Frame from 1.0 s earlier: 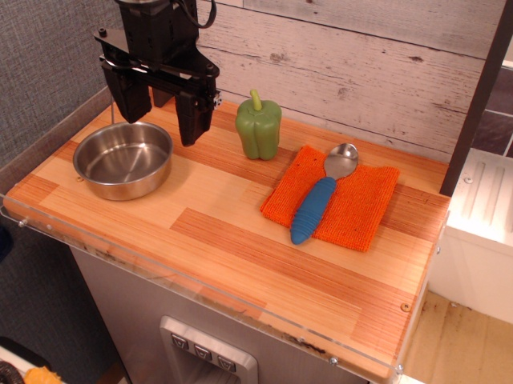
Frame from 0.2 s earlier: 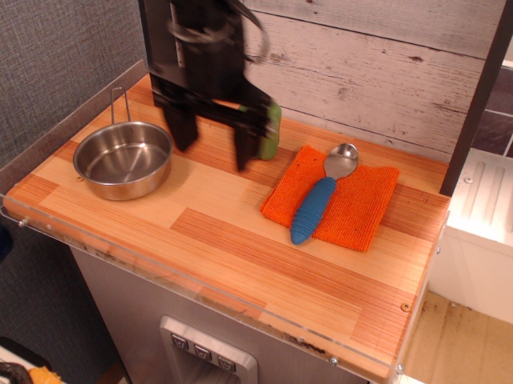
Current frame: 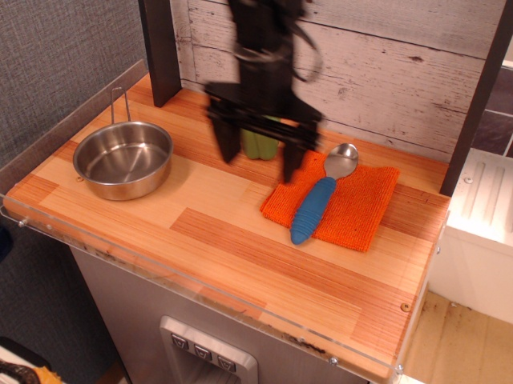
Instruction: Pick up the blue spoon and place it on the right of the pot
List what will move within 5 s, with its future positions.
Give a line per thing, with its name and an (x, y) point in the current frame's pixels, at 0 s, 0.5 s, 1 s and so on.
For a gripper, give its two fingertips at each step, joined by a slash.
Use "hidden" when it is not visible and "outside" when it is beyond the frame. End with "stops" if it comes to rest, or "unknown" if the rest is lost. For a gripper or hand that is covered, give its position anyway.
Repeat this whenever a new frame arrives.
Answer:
blue-handled spoon: (323, 192) (323, 192) (323, 192) (320, 191) (320, 192) (306, 160) (223, 171) (185, 191) (194, 193) (202, 200) (208, 206)
black robot gripper: (228, 162)/(288, 182) (287, 185)/(346, 203) (286, 191)/(342, 210) (299, 200)/(328, 210) (298, 202)/(327, 214) (286, 172)/(315, 180) (205, 182)/(232, 192) (161, 201)/(188, 212) (171, 204)/(197, 214) (173, 205)/(204, 218) (156, 185)/(208, 206)

